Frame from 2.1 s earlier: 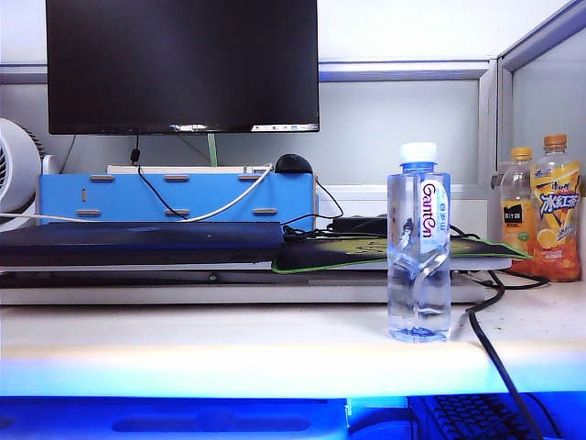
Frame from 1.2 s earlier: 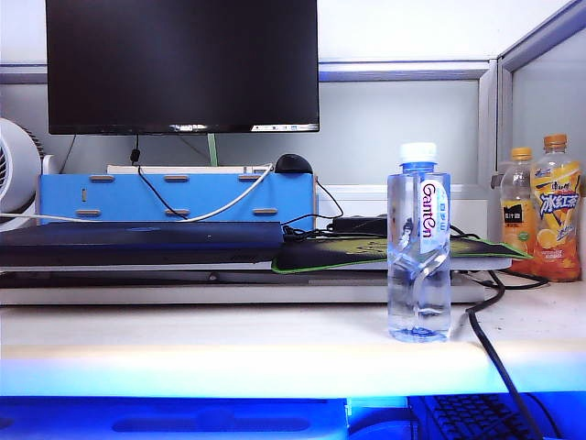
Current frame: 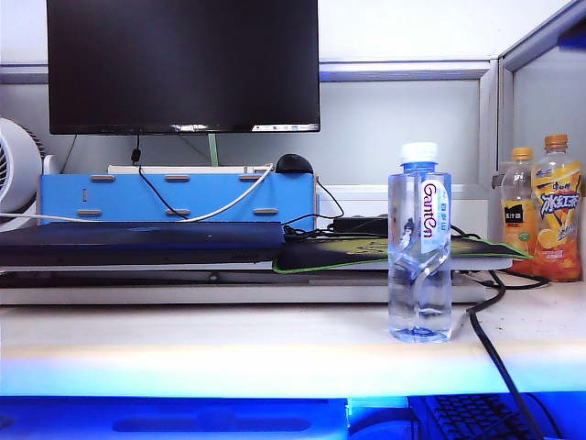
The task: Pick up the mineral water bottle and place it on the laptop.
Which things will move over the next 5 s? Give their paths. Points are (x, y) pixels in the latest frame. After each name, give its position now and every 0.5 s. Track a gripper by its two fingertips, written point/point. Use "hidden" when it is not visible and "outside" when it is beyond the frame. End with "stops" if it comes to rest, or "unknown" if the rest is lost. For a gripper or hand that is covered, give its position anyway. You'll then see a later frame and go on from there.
clear mineral water bottle with white cap: (419, 244) (419, 244) (419, 244) (419, 244) (419, 243) (418, 243) (377, 151) (290, 77) (226, 104) (222, 128) (222, 148)
robot's right gripper: (564, 30)/(565, 31) (535, 57)/outside (451, 177)/(523, 190) (409, 210)/(475, 213) (373, 236)/(434, 236) (391, 247)/(415, 246) (351, 99)/(373, 102) (263, 74)/(283, 80) (201, 105)/(221, 110) (201, 140)/(220, 143) (202, 162)/(221, 164)

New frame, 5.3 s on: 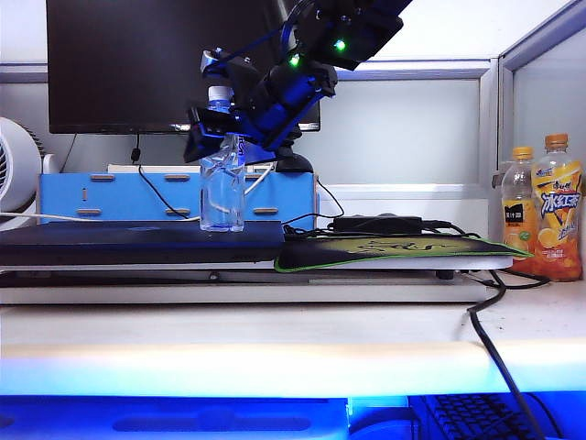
robot's right gripper: (186, 159)/(234, 164) (188, 106)/(237, 113) outside outside outside outside outside outside outside stops

